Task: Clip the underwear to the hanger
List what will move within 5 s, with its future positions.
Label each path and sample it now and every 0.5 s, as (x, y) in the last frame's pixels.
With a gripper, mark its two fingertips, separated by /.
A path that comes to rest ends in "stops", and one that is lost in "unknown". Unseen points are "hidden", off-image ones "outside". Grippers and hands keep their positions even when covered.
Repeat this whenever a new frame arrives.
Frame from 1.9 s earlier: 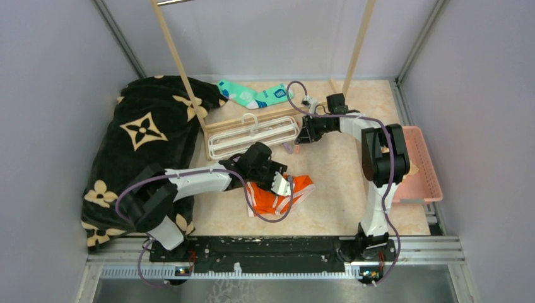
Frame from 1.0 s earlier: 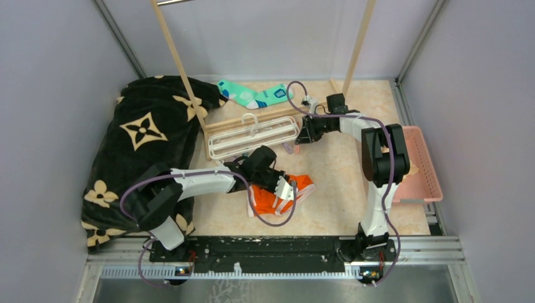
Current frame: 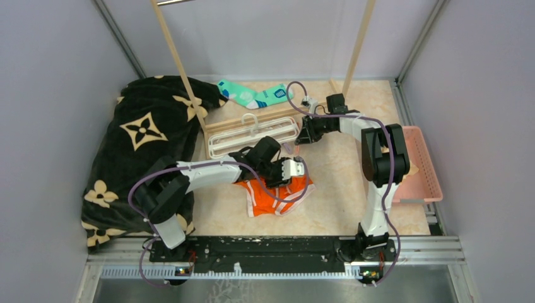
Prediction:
robot's left gripper: (286, 176)/(286, 186) (286, 180)/(286, 191) (288, 184)/(288, 186) (289, 181)/(289, 181) (293, 171)/(293, 171) (291, 172)/(291, 172) (291, 168)/(291, 168) stops
robot's right gripper: (295, 143)/(296, 142) (294, 144)/(296, 142) (294, 143)/(296, 142) (292, 140)/(294, 138) (293, 144)/(295, 143) (293, 143)/(295, 142) (294, 148)/(296, 147) (293, 148)/(295, 146) (292, 150)/(294, 148) (293, 151)/(294, 150) (294, 154)/(296, 152)

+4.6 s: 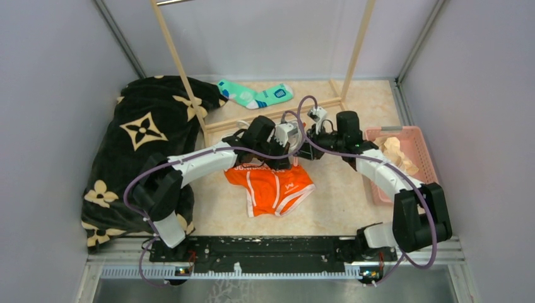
robot's left gripper: (290, 167)/(290, 167) (291, 167)/(291, 167) (291, 168)/(291, 168) (291, 169)/(291, 169) (291, 170)/(291, 170) (291, 169)/(291, 169) (290, 166)/(292, 169) (283, 160)/(288, 165) (257, 130)/(269, 137) stops
robot's right gripper: (293, 153)/(295, 151) (294, 155)/(296, 152) (291, 152)/(293, 150) (294, 158)/(296, 156) (294, 159)/(296, 156) (290, 165)/(296, 155) (291, 161)/(303, 150) (299, 150)/(315, 141) (308, 142)/(327, 144) (307, 146)/(316, 154) (304, 148)/(309, 153)

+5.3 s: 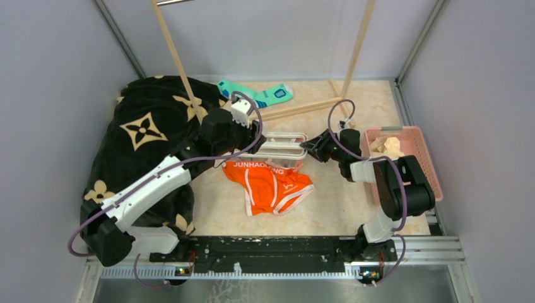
white clip hanger: (264, 146) (263, 145) (262, 145) (262, 147) (273, 136) (291, 113) (312, 85) (324, 62) (327, 45) (331, 27) (330, 21)
orange underwear: (269, 186) (269, 186) (268, 186) (270, 188) (275, 181) (284, 157) (297, 125) (302, 100) (302, 80) (302, 60) (300, 53)
robot's left gripper: (253, 132)/(265, 138) (254, 134)/(266, 139) (254, 135)/(265, 140) (247, 129)/(260, 135) (239, 123)/(254, 129) (236, 121)/(252, 127) (234, 118)/(253, 126) (236, 122)/(257, 131) stops
robot's right gripper: (301, 144)/(304, 148) (299, 145)/(302, 150) (297, 143)/(300, 147) (297, 141)/(298, 142) (307, 130)/(308, 131) (329, 124)/(329, 125) (349, 109)/(349, 111) (358, 83)/(357, 85) (358, 69)/(357, 71) (360, 54)/(359, 56) (358, 48)/(356, 49)

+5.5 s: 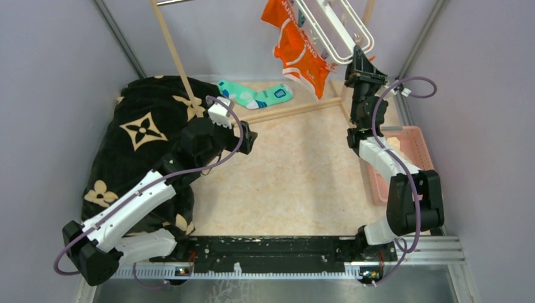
white clip hanger: (329, 17) (328, 14) (326, 12) (326, 12) (326, 11) (325, 11) (323, 10) (321, 10) (318, 10) (315, 9) (313, 8)
orange underwear: (298, 48) (294, 46) (292, 45) (292, 45) (293, 44) (293, 44) (291, 45) (290, 45) (285, 45) (283, 44) (281, 42)
robot's right gripper: (356, 46)/(354, 48) (357, 38)/(355, 40) (352, 41)/(351, 43) (352, 42)/(351, 43) (352, 40)/(351, 41) (356, 38)/(355, 39) (351, 35)/(350, 36) (350, 34)/(349, 35) (350, 34)/(349, 36) (346, 32)/(345, 33) (343, 31)/(342, 32)

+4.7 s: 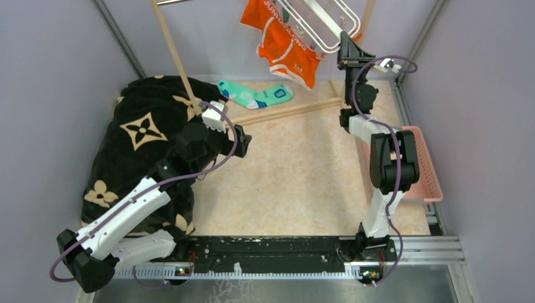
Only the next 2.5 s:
white clip hanger: (313, 8) (313, 10) (315, 20) stops
orange underwear: (283, 43) (284, 45) (302, 65) stops
robot's left gripper: (226, 129)/(250, 136) (225, 129)/(249, 136) (225, 131)/(249, 138) (225, 133)/(249, 139) (224, 127)/(248, 131) (196, 141)/(221, 142)
robot's right gripper: (343, 32)/(343, 33) (344, 37)/(343, 38) (359, 40)/(354, 43) (360, 59)/(358, 65) (358, 96)/(382, 99) (355, 145)/(380, 151)

